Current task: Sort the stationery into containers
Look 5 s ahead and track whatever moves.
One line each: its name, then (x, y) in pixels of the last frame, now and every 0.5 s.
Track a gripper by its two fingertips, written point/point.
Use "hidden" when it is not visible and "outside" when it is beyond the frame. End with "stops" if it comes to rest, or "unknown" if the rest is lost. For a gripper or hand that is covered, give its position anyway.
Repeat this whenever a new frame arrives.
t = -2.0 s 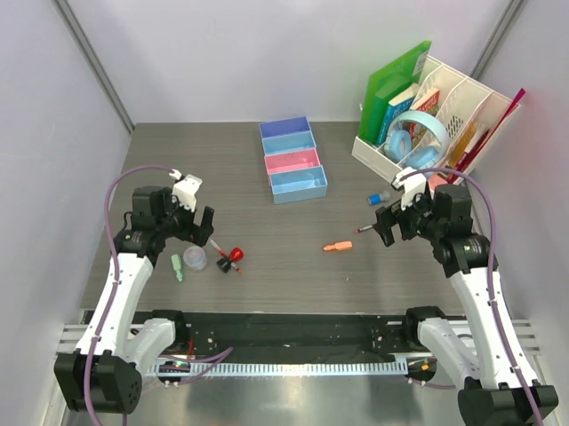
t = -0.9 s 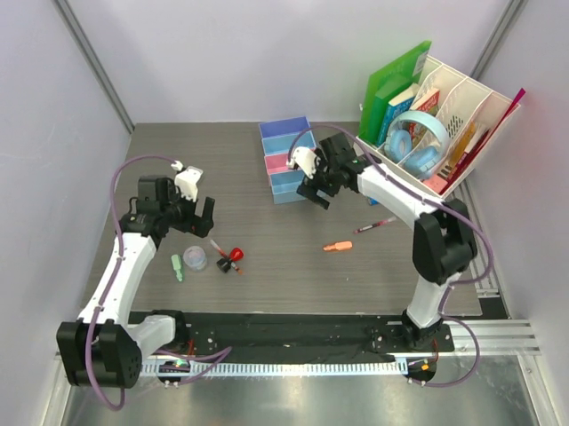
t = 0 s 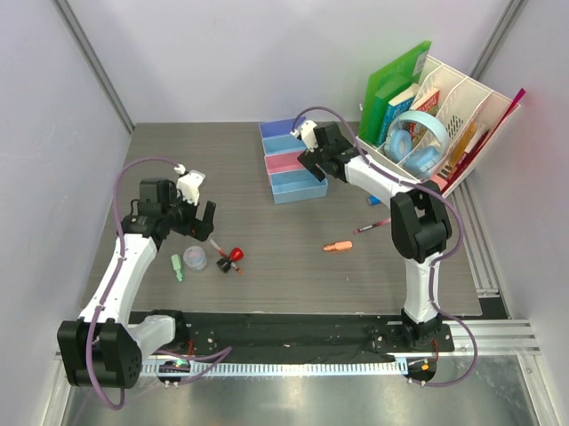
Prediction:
four-compartment blue, pink and purple organizer: (293, 161) (295, 161) (289, 162) (265, 158) (260, 157) (260, 157) (260, 157) (263, 159) (270, 161) (274, 166) (285, 173)
robot's left gripper: (185, 215)/(212, 227) (187, 218)/(214, 230) (187, 218)/(214, 230) (187, 220)/(213, 233) (182, 221)/(209, 235) (176, 232)/(204, 246) (170, 235)/(198, 249) (169, 237)/(197, 251) (168, 239)/(196, 253) stops
robot's right gripper: (322, 168)/(341, 149) (337, 165)/(359, 148) (326, 181)/(339, 168) (276, 193)/(285, 179) (266, 175)/(276, 161) (278, 146)/(288, 133) (267, 156)/(277, 144) (268, 161)/(275, 152) (276, 161)/(281, 158) (276, 172)/(279, 171) (285, 178)/(287, 178)

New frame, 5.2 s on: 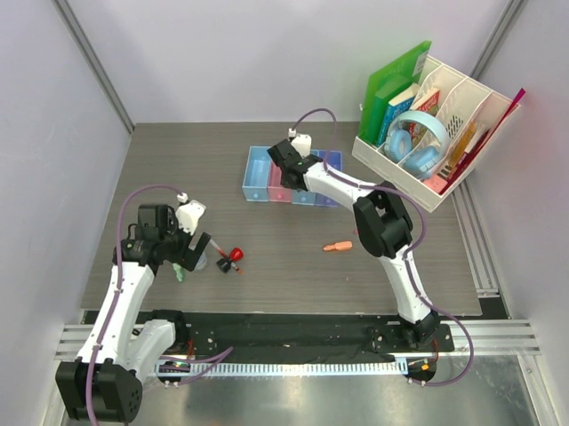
red and black stamp: (230, 259) (230, 259) (230, 259) (230, 259) (230, 259) (230, 259) (230, 259) (231, 251) (240, 220) (255, 214) (259, 215)
robot's left gripper: (170, 241)/(197, 257) (171, 240)/(199, 256) (182, 234)/(207, 252) (212, 239)/(226, 264) (215, 246)/(227, 270) (218, 251)/(227, 270) (221, 257)/(227, 269) (220, 257)/(225, 267) (229, 213)/(236, 225) (247, 213)/(253, 225) (251, 214)/(257, 226)
robot's right gripper: (292, 182)/(294, 183) (290, 191)/(292, 191) (283, 174)/(297, 170) (301, 178)/(316, 168) (312, 160)/(327, 150) (313, 160)/(328, 149) (312, 160)/(327, 149) (304, 173)/(320, 160) (277, 194)/(288, 183) (267, 197)/(273, 191) (263, 202)/(268, 196)

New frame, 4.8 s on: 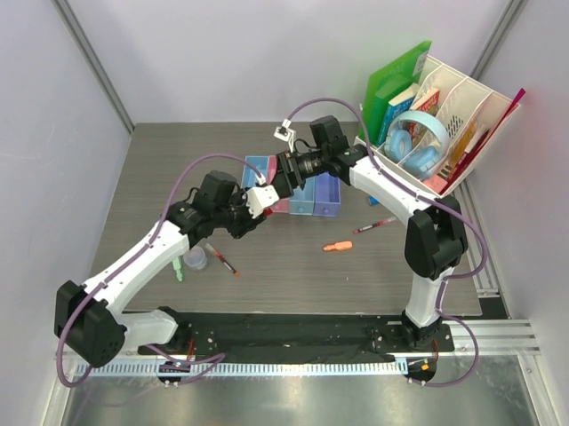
red and black stamp: (259, 215) hidden hidden hidden hidden (310, 165) (326, 171) (326, 173) stops
robot's left gripper: (250, 214)/(256, 226) (250, 209)/(256, 221) (250, 208)/(256, 220) (250, 209)/(256, 221) (239, 198)/(256, 228) (228, 204)/(246, 232) (227, 211)/(245, 239) (227, 214)/(244, 241) (226, 215)/(244, 242) (224, 213)/(243, 239) (206, 202)/(229, 222)
robot's right gripper: (263, 200)/(269, 194) (263, 206)/(269, 201) (262, 210)/(266, 206) (260, 211)/(263, 209) (264, 204)/(269, 200) (308, 171)/(317, 165) (327, 176)/(336, 171) (322, 179)/(332, 173) (318, 177)/(338, 165) (360, 179)/(375, 158) (384, 196)/(391, 175)

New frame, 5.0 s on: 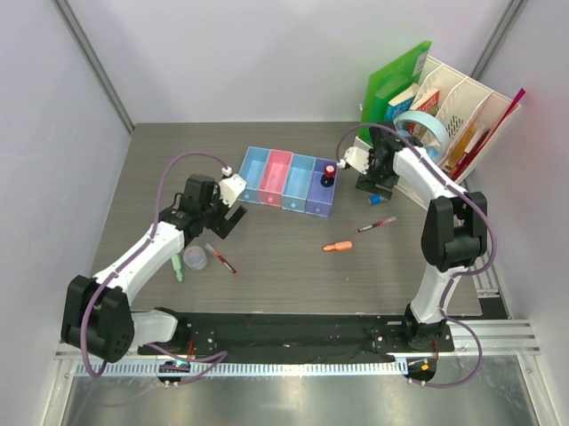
blue and grey stamp: (379, 198) hidden hidden hidden hidden (372, 207) (358, 188) (311, 179) (283, 199) (279, 206) (279, 212)
robot's left gripper: (206, 203)/(229, 223) (206, 199)/(230, 219) (206, 200)/(230, 219) (205, 201)/(229, 221) (205, 202)/(228, 222) (206, 205)/(229, 225) (226, 201)/(246, 224) (254, 192)/(271, 221) (268, 196)/(279, 220) (267, 200)/(278, 229) (272, 199)/(280, 225)
robot's right gripper: (384, 196)/(392, 175) (383, 209)/(385, 190) (383, 209)/(384, 192) (386, 209)/(388, 193) (384, 210)/(384, 193) (380, 211)/(381, 201) (366, 194)/(371, 184) (314, 187)/(319, 178) (286, 209)/(291, 199) (282, 215)/(287, 206) (284, 222)/(288, 212)

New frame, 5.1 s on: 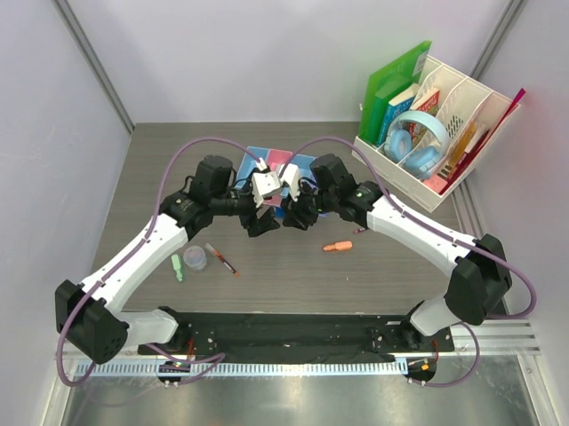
blue and grey stamp: (279, 212) (278, 214) (278, 215) (277, 215) (275, 216) (271, 221) (281, 206) (299, 177) (317, 191) hidden hidden
robot's left gripper: (272, 200)/(280, 225) (277, 208)/(281, 226) (279, 211)/(281, 224) (279, 213)/(281, 221) (279, 214)/(280, 222) (275, 217)/(276, 226) (281, 202)/(282, 209) (300, 174)/(301, 181) (319, 186)/(318, 194) (321, 187)/(320, 195) (325, 179)/(323, 201)
robot's right gripper: (284, 222)/(288, 212) (283, 224)/(287, 214) (283, 227)/(287, 217) (283, 228)/(287, 218) (280, 235)/(290, 208) (291, 240)/(300, 212) (363, 183)/(391, 163) (397, 201)/(429, 187) (401, 210)/(434, 198) (402, 212)/(435, 201) (401, 214)/(433, 203)

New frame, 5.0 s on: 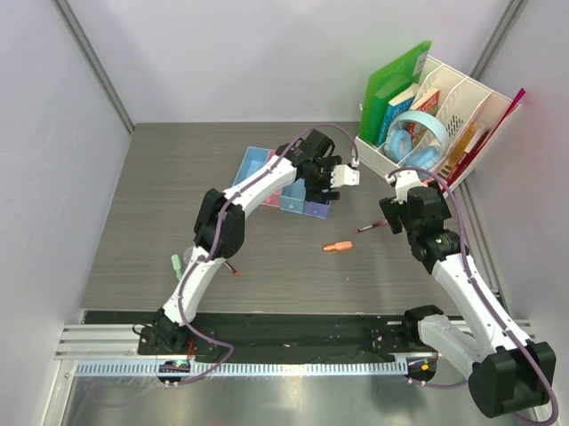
robot's left gripper: (325, 178)/(323, 201) (325, 156)/(327, 183) (244, 127)/(260, 153) (203, 141)/(224, 160) (212, 161)/(230, 181) (214, 170)/(232, 190) (212, 169)/(232, 188) (207, 194)/(229, 215) (219, 192)/(231, 221) (241, 211)/(241, 242) (228, 221)/(238, 249)
robot's right gripper: (401, 214)/(433, 203) (391, 207)/(423, 196) (367, 183)/(396, 175) (357, 188)/(384, 180) (340, 185)/(365, 176) (338, 173)/(364, 163) (348, 179)/(374, 165) (378, 229)/(399, 208) (359, 231)/(387, 228) (362, 230)/(390, 232) (362, 223)/(389, 226)

